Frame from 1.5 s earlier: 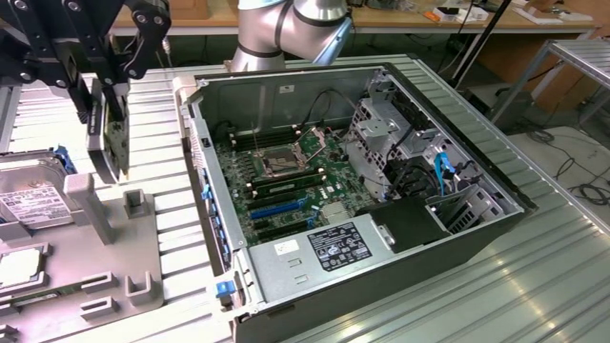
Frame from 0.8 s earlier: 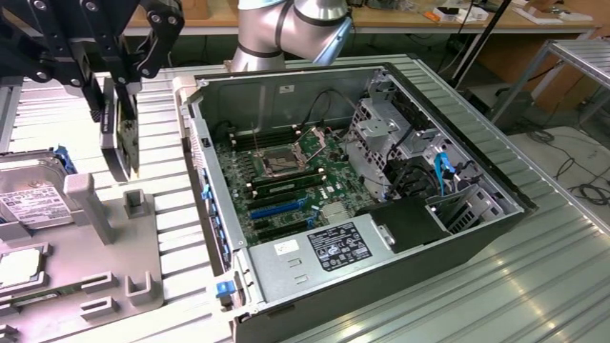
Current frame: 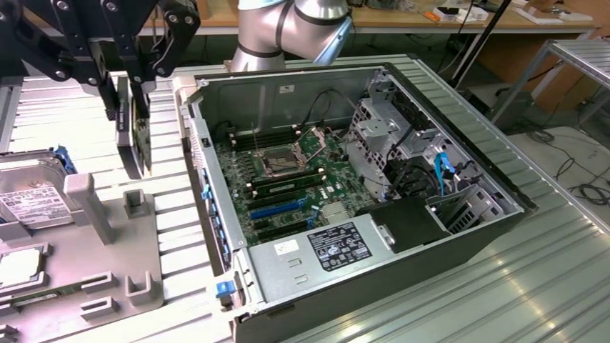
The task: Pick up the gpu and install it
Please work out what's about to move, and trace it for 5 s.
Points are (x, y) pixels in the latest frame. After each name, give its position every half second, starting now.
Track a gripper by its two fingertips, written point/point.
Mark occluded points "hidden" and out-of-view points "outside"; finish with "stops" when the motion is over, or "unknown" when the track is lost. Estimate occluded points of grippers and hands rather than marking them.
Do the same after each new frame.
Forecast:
graphics card with black fan: (129, 112) (141, 110) (153, 108) (162, 106) (169, 104) (176, 103) (183, 101) (188, 101) (191, 100) (195, 100) (199, 99)
gripper: (141, 110)/(120, 112) (150, 109)/(129, 111) (164, 108)/(143, 109) (174, 107)/(154, 108) (183, 106)/(163, 107) (190, 105)/(170, 106) (195, 104)/(176, 106) (202, 104)/(183, 105) (207, 103)/(189, 104) stops

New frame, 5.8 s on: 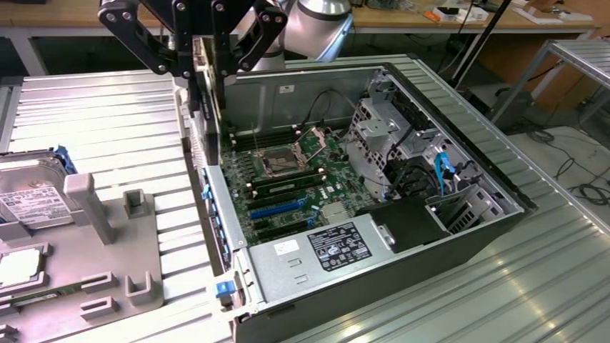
graphics card with black fan: (208, 99) (213, 98) (218, 98) (225, 97) (230, 97) (234, 96) (238, 96) (242, 96) (246, 96) (250, 96) (258, 95)
gripper: (216, 102)/(198, 103) (222, 101)/(204, 103) (226, 101)/(209, 102) (231, 100)/(213, 102) (235, 100)/(218, 101) (241, 99)/(223, 101) (244, 99)/(227, 100) (247, 99)/(230, 100) (250, 98)/(233, 99) (254, 98)/(238, 99) (262, 97)/(246, 98)

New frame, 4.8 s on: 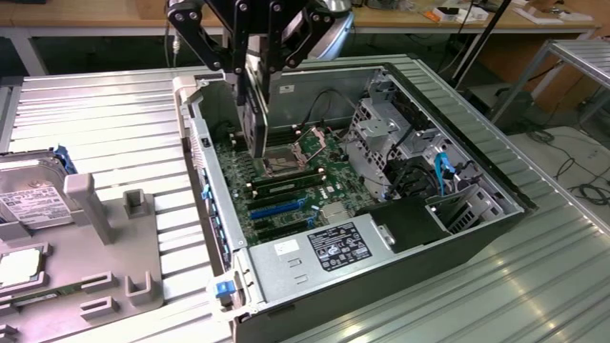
graphics card with black fan: (254, 95) (264, 95) (271, 94) (275, 93) (283, 93) (290, 92) (297, 91) (306, 91) (314, 90) (321, 89) (325, 89)
gripper: (258, 97)/(241, 99) (268, 96)/(252, 97) (275, 96)/(259, 97) (278, 95)/(262, 96) (285, 94)/(269, 96) (296, 93)/(281, 94) (305, 92)/(290, 93) (314, 91)/(299, 92) (322, 90)/(308, 91) (329, 90)/(315, 91) (337, 89)/(323, 90)

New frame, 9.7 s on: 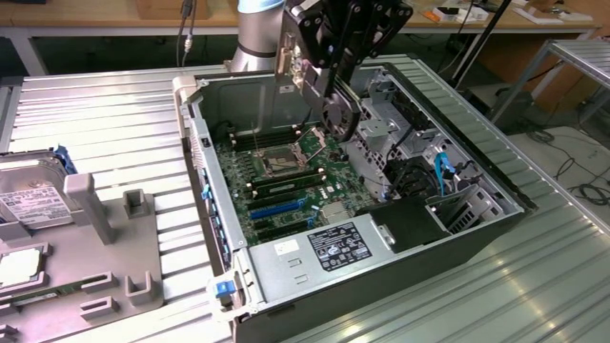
graphics card with black fan: (322, 89) (320, 88) (319, 87) (317, 87) (315, 86) (313, 85) (312, 85) (311, 85) stops

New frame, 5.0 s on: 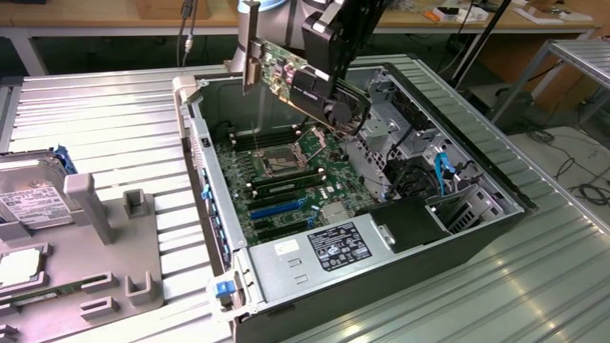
graphics card with black fan: (306, 85) (305, 85) (303, 86) (301, 87) (300, 88) (299, 90) (297, 91) (296, 93) (295, 95) (294, 97) (293, 100)

